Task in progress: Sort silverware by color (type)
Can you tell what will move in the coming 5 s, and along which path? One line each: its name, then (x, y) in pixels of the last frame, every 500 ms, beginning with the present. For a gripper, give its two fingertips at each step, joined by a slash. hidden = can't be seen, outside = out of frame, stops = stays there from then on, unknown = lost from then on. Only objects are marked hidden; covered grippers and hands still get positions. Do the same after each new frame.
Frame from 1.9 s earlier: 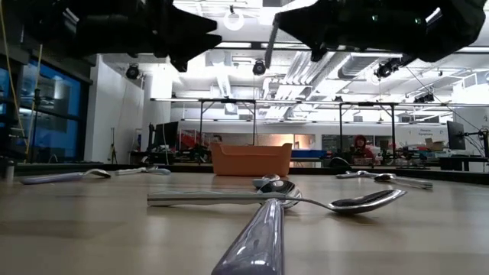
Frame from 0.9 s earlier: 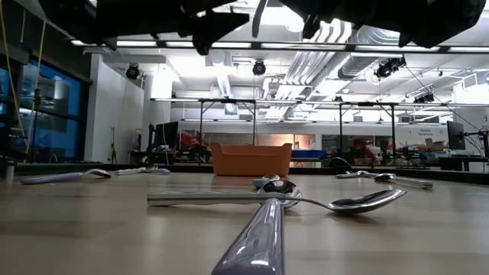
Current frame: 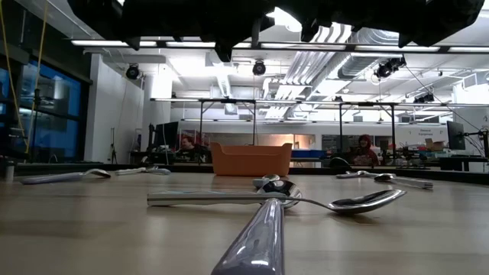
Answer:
grey-handled utensil: (258, 17) (256, 21) (228, 35) (156, 24) hidden hidden hidden hidden hidden hidden hidden
robot's left gripper: (274, 18)/(273, 9) (272, 25)/(272, 22) (242, 49)/(241, 46) (139, 38)/(137, 33) outside outside outside outside outside (136, 24)/(136, 24) (203, 90)/(203, 90)
robot's right gripper: outside outside/(262, 3) outside/(275, 8) (282, 48)/(283, 49) (284, 60)/(284, 61) (285, 63)/(285, 63) (286, 69)/(286, 69) (287, 69)/(287, 69) (286, 67)/(286, 67) (282, 72)/(282, 72) (287, 91)/(287, 91)

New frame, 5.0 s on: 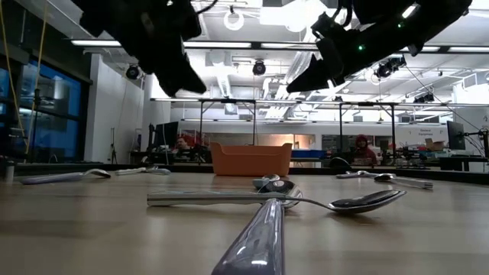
small spoon with blue-grey handle: (354, 175) (354, 175) (354, 175) (353, 175) (358, 175) (364, 176) (360, 176) (356, 176) (357, 152) (358, 128) (405, 96)
fork with teal handle: (371, 175) (371, 175) (371, 175) (371, 175) (371, 175) (371, 175) (364, 175) (354, 175) stops
robot's left gripper: (203, 90)/(203, 90) (214, 96)/(214, 96) (205, 105)/(205, 105) stops
robot's right gripper: (287, 91)/(287, 91) (301, 117)/(301, 117) (327, 132)/(334, 134) (341, 174)/(353, 175) (356, 173)/(369, 173) (359, 175)/(372, 174) (360, 180)/(370, 179) (364, 179)/(366, 179) (366, 165)/(369, 165) (365, 130)/(368, 131) (390, 70)/(393, 72)

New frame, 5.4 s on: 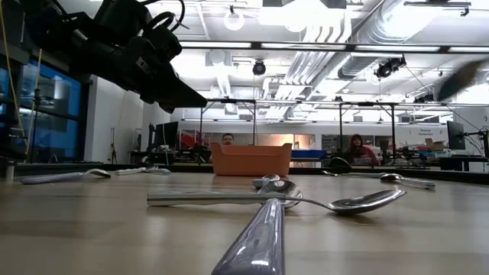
robot's left gripper: (206, 103)/(206, 103) (206, 104)/(206, 104) (205, 104)/(205, 104) (205, 105)/(205, 105) (197, 104)/(197, 104) (164, 127)/(164, 127) (164, 137)/(164, 137) (166, 157)/(164, 157) (169, 158)/(163, 160) (169, 162)/(162, 165) (171, 155)/(164, 159)
robot's right gripper: outside outside outside outside outside (332, 105)/(332, 105) (283, 108)/(283, 108) (281, 100)/(281, 100) (279, 96)/(279, 96) stops

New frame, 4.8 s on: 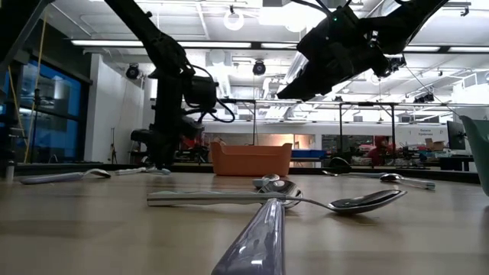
steel spoon with pale handle: (277, 201) (277, 201) (277, 201) (277, 201) (277, 201) (276, 201) (276, 201) (275, 201) (257, 155) (238, 109) (234, 106)
spoon with purple handle: (261, 233) (261, 233) (261, 233) (261, 233) (261, 233) (262, 233) (262, 233) (264, 233) (288, 230) (312, 227) (322, 225)
robot's left gripper: (168, 164)/(161, 167) (173, 144)/(172, 145) (183, 132)/(183, 132) (194, 115)/(194, 115) (192, 113)/(192, 113) (201, 159)/(198, 159) (211, 185)/(197, 185) (218, 206)/(210, 208) (205, 205)/(204, 205) (193, 109)/(192, 109) (212, 107)/(212, 106)
robot's right gripper: (279, 97)/(279, 97) (282, 103)/(282, 103) (279, 107)/(279, 107) (278, 104)/(278, 104) (280, 107)/(280, 107) stops

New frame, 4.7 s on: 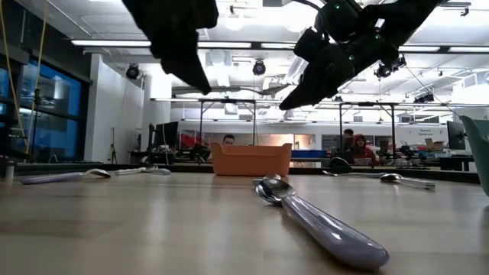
steel spoon with pale handle: (231, 90) (236, 116) (242, 142) hidden hidden hidden hidden hidden hidden hidden hidden
robot's left gripper: (207, 93)/(207, 93) (218, 113)/(219, 113) (238, 140)/(239, 140) (239, 158)/(240, 158) (241, 130)/(242, 130) (198, 98)/(198, 98) (161, 89)/(161, 89) (149, 88)/(149, 88) (145, 86)/(145, 86) stops
robot's right gripper: (281, 109)/(281, 109) (278, 104)/(278, 104) (276, 101)/(276, 101) (275, 101)/(275, 101) (273, 98)/(273, 98) (242, 82)/(242, 82) (185, 97)/(187, 98) (166, 113)/(173, 116) (158, 139)/(170, 141) (164, 152)/(175, 153) (171, 128)/(174, 129)

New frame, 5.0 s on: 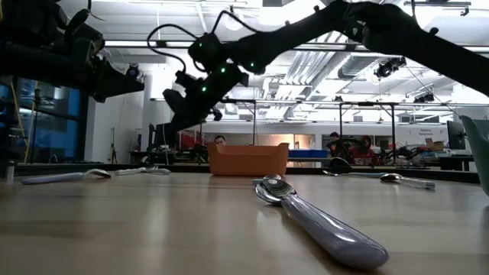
robot's left gripper: (144, 88)/(144, 88) (140, 104)/(140, 104) (150, 116)/(150, 116) (171, 149)/(171, 149) (161, 162)/(161, 162) (161, 162)/(161, 162) (161, 162)/(161, 162) (163, 163)/(163, 163) (164, 165)/(164, 165) (157, 171)/(157, 171) (167, 164)/(167, 164)
robot's right gripper: (171, 128)/(174, 129) (204, 97)/(205, 97) (274, 64)/(274, 64) (290, 47)/(290, 47) stops

